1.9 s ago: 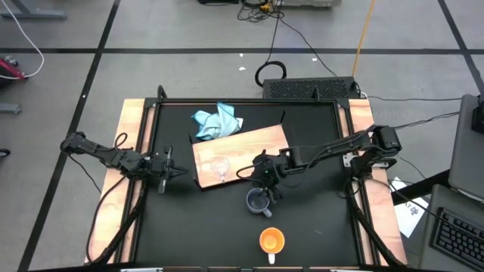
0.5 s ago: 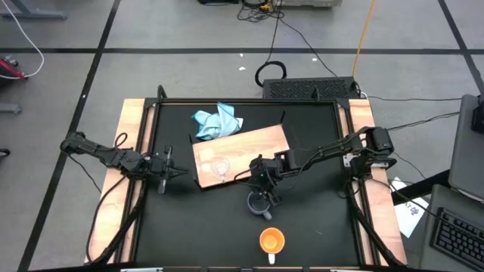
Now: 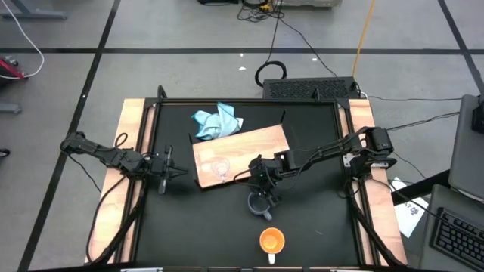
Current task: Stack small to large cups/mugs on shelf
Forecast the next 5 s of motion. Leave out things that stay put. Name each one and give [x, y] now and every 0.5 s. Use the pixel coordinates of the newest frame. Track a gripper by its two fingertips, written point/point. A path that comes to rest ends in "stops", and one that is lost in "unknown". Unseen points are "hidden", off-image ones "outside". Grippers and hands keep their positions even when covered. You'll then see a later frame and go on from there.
gray mug: [259, 204] [261, 200] [253, 194] [250, 181] [250, 167] [248, 161] stops
right gripper: [267, 203]/[258, 198] [266, 196]/[263, 194] [259, 189]/[256, 188] [257, 176]/[254, 174] [257, 162]/[253, 160] [255, 156]/[252, 155] [253, 156]/[250, 154] [253, 156]/[250, 154] [253, 158]/[249, 152] [254, 159]/[250, 150] [259, 157]/[256, 151]

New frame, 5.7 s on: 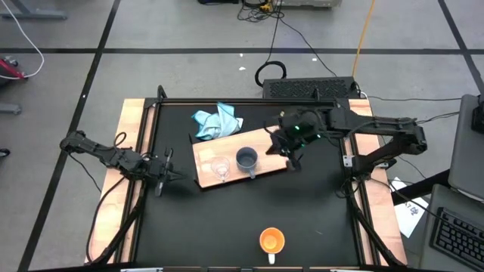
left gripper: [186, 178]/[186, 176] [178, 169]/[178, 167] [180, 158]/[180, 156] [181, 156]/[181, 155] [181, 162]/[181, 161] [181, 171]/[181, 169] [203, 190]/[203, 188] [220, 205]/[221, 203] [225, 211]/[226, 209] [225, 211]/[226, 210] [225, 206]/[225, 205]
right gripper: [267, 154]/[265, 152] [286, 162]/[286, 160] [295, 161]/[295, 159] stops

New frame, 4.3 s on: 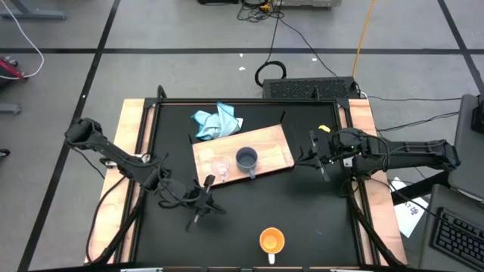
left gripper: [225, 213]/[226, 212] [225, 208]/[226, 207] [216, 193]/[216, 191] [201, 179]/[201, 178] [195, 177]/[195, 175] [195, 174]/[195, 173] stops
right gripper: [294, 164]/[294, 162] [294, 164]/[294, 162] [294, 164]/[294, 162] [294, 164]/[294, 162] [294, 164]/[294, 162] [293, 174]/[292, 171] [292, 183]/[291, 180] [287, 195]/[284, 193] [275, 206]/[272, 202] [275, 214]/[269, 204] [274, 225]/[265, 215]

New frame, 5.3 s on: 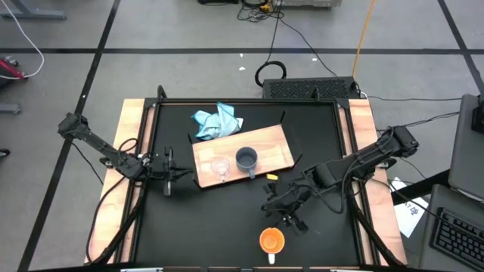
white mug with orange interior: [271, 243] [271, 243] [271, 243] [271, 243] [271, 243] [271, 243] [274, 242] [273, 238] [275, 230] [278, 221] [280, 207]
right gripper: [275, 229]/[265, 219] [281, 233]/[269, 223] [282, 236]/[273, 230] [282, 238]/[272, 232] [283, 240]/[272, 233] [283, 240]/[271, 233] [283, 238]/[278, 234] [281, 234]/[277, 231] [283, 225]/[279, 222] [286, 216]/[282, 213] [288, 201]/[284, 198]

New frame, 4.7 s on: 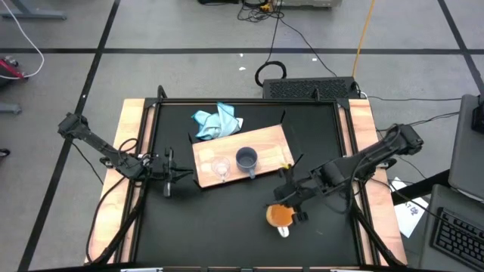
white mug with orange interior: [279, 218] [281, 200] [282, 192] [281, 187] [280, 181] [279, 174] [275, 169] [275, 161] [275, 156] stops
right gripper: [287, 212]/[283, 209] [289, 193]/[286, 191] [290, 185]/[286, 183] [289, 180]/[285, 178] [288, 174]/[284, 172] [286, 167]/[283, 165] [284, 162]/[280, 160] [283, 154]/[279, 152] [282, 149]/[278, 147] stops

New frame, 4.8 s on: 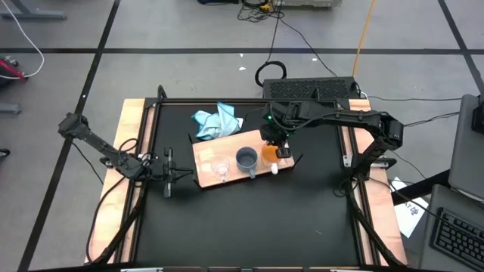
left gripper: [194, 172]/[194, 171] [194, 172]/[194, 171] [194, 172]/[194, 171] [194, 172]/[194, 171] [192, 171]/[192, 169] [191, 168]/[191, 166] [191, 167]/[191, 165] [191, 163]/[191, 161] [189, 160]/[189, 159] [186, 161]/[186, 159] [183, 161]/[183, 159]
right gripper: [280, 148]/[276, 146] [280, 149]/[273, 146] [281, 149]/[270, 145] [280, 146]/[268, 141] [292, 138]/[285, 132] [302, 142]/[299, 138] [308, 149]/[308, 147] [307, 152]/[307, 151] [304, 155]/[304, 153] [303, 157]/[303, 155] [302, 159]/[302, 158]

